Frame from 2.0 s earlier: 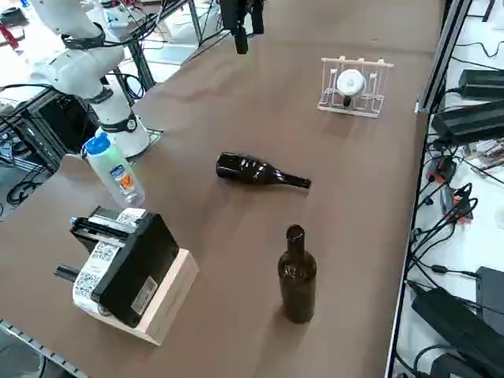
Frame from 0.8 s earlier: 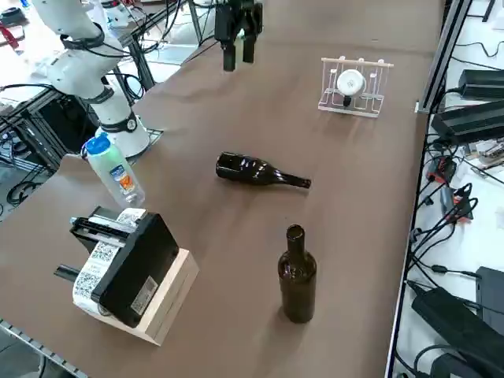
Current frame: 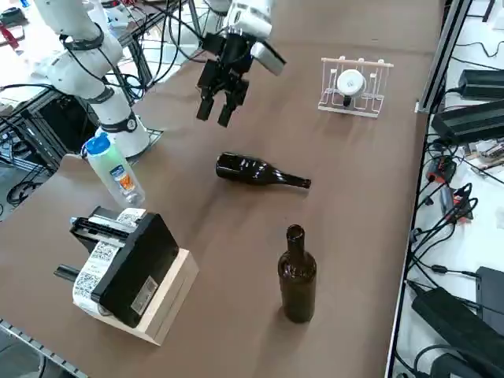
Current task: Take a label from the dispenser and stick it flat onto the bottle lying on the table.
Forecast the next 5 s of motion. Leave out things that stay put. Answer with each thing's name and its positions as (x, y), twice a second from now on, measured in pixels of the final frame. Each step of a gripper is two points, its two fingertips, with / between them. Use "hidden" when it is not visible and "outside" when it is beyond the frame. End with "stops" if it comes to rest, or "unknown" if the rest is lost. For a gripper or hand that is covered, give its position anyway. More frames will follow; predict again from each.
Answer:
gripper: (201, 119)/(222, 125) (183, 143)/(206, 159) (164, 160)/(182, 178) (145, 175)/(160, 194) (143, 189)/(156, 207) (137, 196)/(147, 210) (133, 202)/(141, 215) (133, 204)/(139, 214) (133, 206)/(138, 213) stops

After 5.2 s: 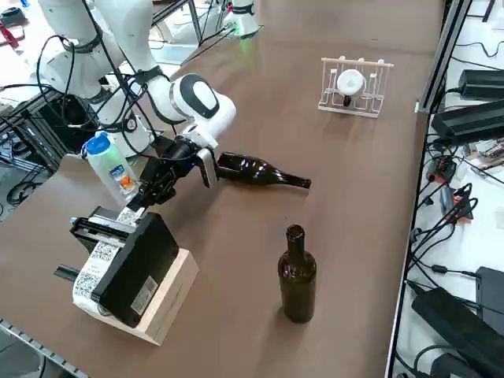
white printed label: (130, 216) (130, 216) (133, 210) (141, 198) (148, 186) (157, 172) (168, 156) (187, 143) (229, 137) (260, 134) (259, 141)
gripper: (132, 209)/(134, 213) (133, 211)/(133, 211) (133, 210)/(133, 210) (138, 199)/(138, 200) (151, 181)/(152, 181) (158, 167)/(158, 167) (170, 144)/(170, 144) (189, 132)/(189, 133) (238, 125)/(238, 125) (264, 126)/(264, 126) (262, 135)/(262, 135)

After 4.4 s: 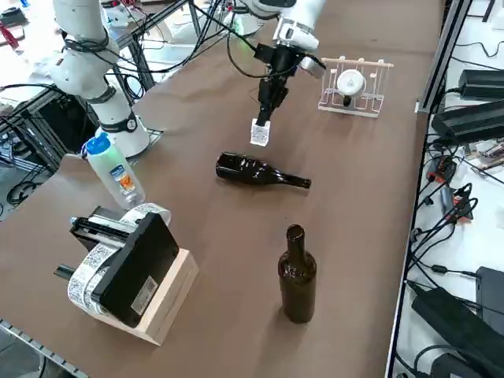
white printed label: (260, 132) (259, 139) (254, 143) (245, 145) (235, 147) (234, 149) (235, 151) stops
gripper: (260, 126)/(261, 126) (264, 132)/(264, 132) (254, 137)/(254, 137) (241, 138)/(241, 138) (234, 142)/(234, 142) (236, 145)/(236, 145) (237, 146)/(237, 146) (238, 148)/(238, 148) (238, 148)/(238, 148) stops

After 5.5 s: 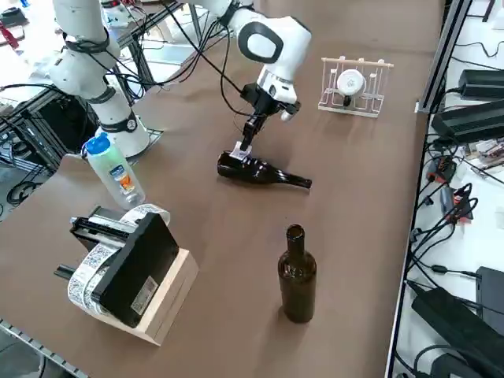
gripper: (244, 149)/(244, 148) (244, 151)/(244, 151) (245, 151)/(245, 151) (243, 154)/(246, 151) (242, 154)/(247, 150) (244, 155)/(249, 151) (245, 159)/(249, 154) (247, 159)/(252, 155) (256, 153)/(261, 149) (253, 148)/(258, 145) (247, 148)/(253, 145)

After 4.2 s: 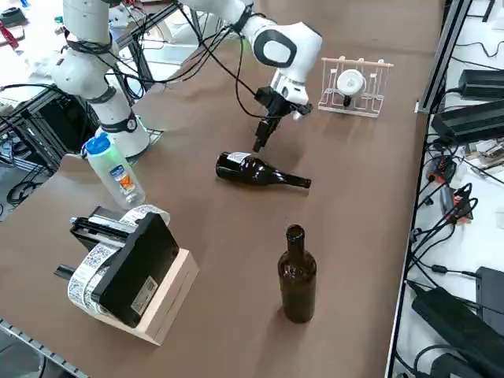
gripper: (256, 151)/(261, 147) (249, 147)/(254, 144) (246, 150)/(251, 147) (247, 153)/(252, 149) (247, 155)/(252, 152) (247, 156)/(252, 153) (247, 158)/(253, 154) (252, 156)/(257, 153) (259, 151)/(265, 148) (266, 143)/(273, 140) (262, 131)/(271, 128)

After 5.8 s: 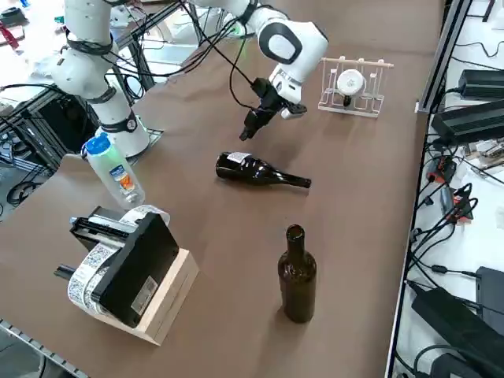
gripper: (243, 139)/(248, 138) (239, 143)/(243, 142) (239, 150)/(244, 148) (238, 151)/(243, 150) (237, 153)/(242, 151) (236, 153)/(242, 152) (237, 155)/(242, 153) (239, 156)/(244, 154) (252, 149)/(258, 148) (264, 138)/(272, 137) (263, 118)/(281, 116)

